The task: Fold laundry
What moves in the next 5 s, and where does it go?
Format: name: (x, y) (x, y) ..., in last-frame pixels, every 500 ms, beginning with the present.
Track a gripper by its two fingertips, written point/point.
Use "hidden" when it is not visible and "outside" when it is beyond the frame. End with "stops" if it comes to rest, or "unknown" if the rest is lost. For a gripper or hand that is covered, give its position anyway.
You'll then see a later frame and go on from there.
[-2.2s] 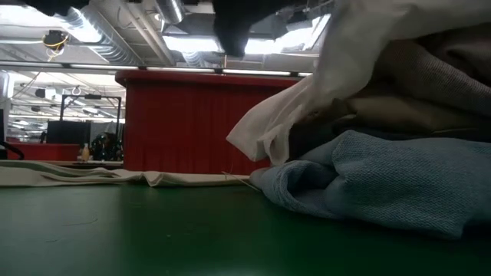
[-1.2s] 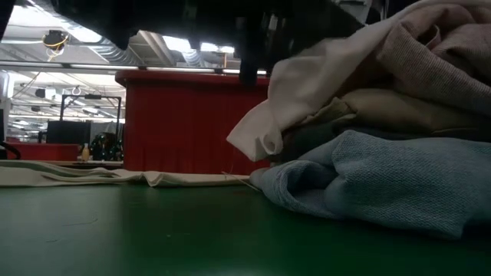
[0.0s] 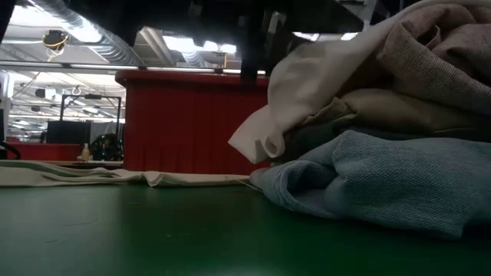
white garment: (357, 68) (357, 68) (357, 67) (358, 67) (358, 67) (359, 67) (359, 66) (359, 59) (369, 34) (382, 20) (391, 21)
robot's left gripper: (341, 55)/(363, 28) (328, 66)/(347, 46) (312, 61)/(329, 43) (228, 103)/(234, 89) (226, 139)/(233, 131) (237, 154)/(243, 149) (239, 152)/(239, 151) (231, 72)/(231, 71) outside outside outside
robot's right gripper: (406, 37)/(398, 51) outside/(393, 20) outside/(403, 11) outside/(402, 9) outside/(402, 9) outside/(401, 9) outside/(402, 9) outside/(408, 9) outside/(407, 8) outside outside

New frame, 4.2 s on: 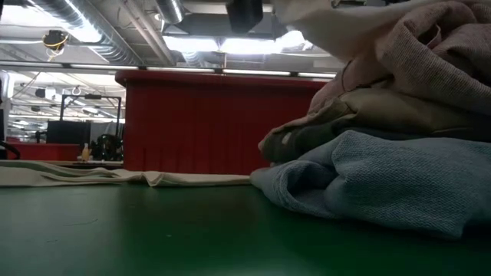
white garment: (376, 19) (386, 21) (395, 22) (402, 23) (401, 24) (399, 24) (399, 25) (399, 25) (399, 27) (398, 33) (398, 36)
robot's left gripper: outside outside outside outside (410, 15)/outside outside outside (436, 10)/outside outside (387, 11)/(401, 2) (360, 71)/(372, 68)
robot's right gripper: outside/(410, 6) outside outside outside/(427, 0) outside outside/(407, 9) (411, 43)/(397, 51) (401, 65)/(390, 67) outside outside outside/(483, 32)

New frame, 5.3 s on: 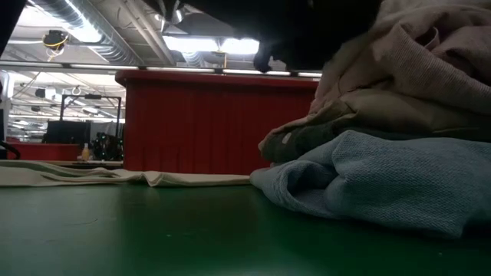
robot's left gripper: (358, 67)/(369, 63) (364, 0)/outside outside (375, 17)/(389, 4) (385, 4)/outside outside outside stops
robot's right gripper: outside/(489, 25) outside (430, 4)/(413, 13) (406, 61)/(396, 62) (420, 30)/(408, 34) outside/(429, 3) outside outside outside outside outside

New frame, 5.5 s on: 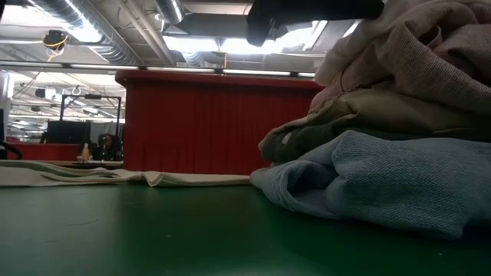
white garment: (397, 29) (396, 29) (395, 29) (393, 28) (391, 27) (390, 26) (389, 26) (388, 26) (390, 30) (391, 35) (392, 40)
robot's left gripper: (385, 4)/outside (384, 6)/outside outside outside outside outside outside outside outside (380, 27)/(394, 13) (376, 24)/(389, 11)
robot's right gripper: outside outside (354, 2)/(355, 6) (350, 18)/(352, 22) (352, 13)/(353, 18) (338, 20)/(344, 37) outside/(342, 22) outside outside (475, 9)/(454, 38) (489, 3)/(465, 34)

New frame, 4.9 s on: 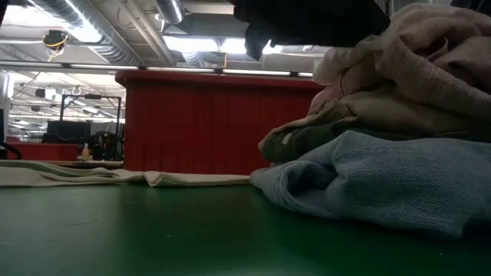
white garment: (392, 42) (390, 31) (389, 33) (388, 35) (387, 33) (387, 32) (389, 36) (388, 33) stops
robot's left gripper: (373, 39)/(386, 28) outside (358, 50)/(368, 43) (334, 79)/(343, 76) (332, 35)/(340, 30) outside (378, 21)/(393, 5) outside (373, 1)/outside (345, 61)/(354, 57) (353, 43)/(362, 38)
robot's right gripper: (489, 18)/(465, 46) outside (401, 36)/(397, 48) (402, 58)/(398, 68) (395, 24)/(391, 39) outside outside/(469, 17) outside outside outside/(470, 8) outside

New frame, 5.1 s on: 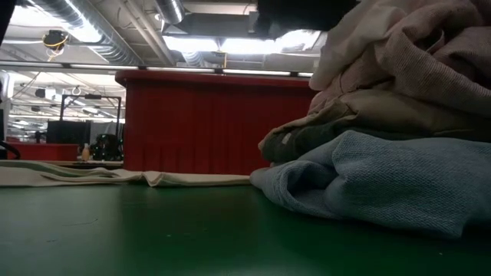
robot's left gripper: (355, 29)/(364, 23) outside outside outside outside stops
robot's right gripper: outside outside outside (285, 0)/(290, 5) (273, 77)/(279, 81) (264, 131)/(271, 135) (265, 156)/(271, 159) (265, 166)/(271, 168) (275, 178)/(281, 179) (273, 179)/(275, 179) (260, 163)/(261, 163)

